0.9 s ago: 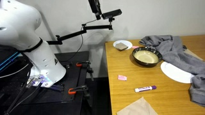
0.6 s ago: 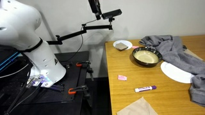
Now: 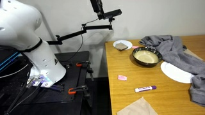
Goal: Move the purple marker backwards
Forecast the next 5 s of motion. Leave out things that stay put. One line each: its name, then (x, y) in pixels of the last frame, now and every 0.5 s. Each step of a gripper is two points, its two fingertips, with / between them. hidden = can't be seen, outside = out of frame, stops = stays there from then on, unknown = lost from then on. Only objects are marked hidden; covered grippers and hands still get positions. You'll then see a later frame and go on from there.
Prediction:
gripper: (102, 19)/(103, 14) (112, 21)/(113, 15) (123, 31)/(123, 24) (134, 44)/(129, 36) (142, 63)/(134, 52) (147, 78)/(136, 65) (144, 83)/(133, 69) (144, 84)/(134, 70) (152, 89)/(140, 75) (154, 92)/(142, 79) (153, 94)/(144, 84)

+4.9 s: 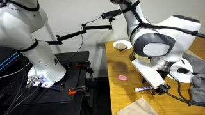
purple and white marker: (145, 89) (145, 89) (149, 86) (157, 82) (171, 81) (177, 85) (178, 90) (178, 93) (173, 93) (170, 92) (170, 92)
gripper: (154, 94)/(144, 83) (150, 93)/(145, 87) (150, 90)/(148, 87) (160, 84)/(157, 81) (173, 81)/(168, 79) (178, 82)/(173, 81) (174, 86)/(171, 86) (176, 89)/(173, 90) (173, 88)/(166, 90) (182, 81)/(165, 82) (186, 68)/(163, 65)

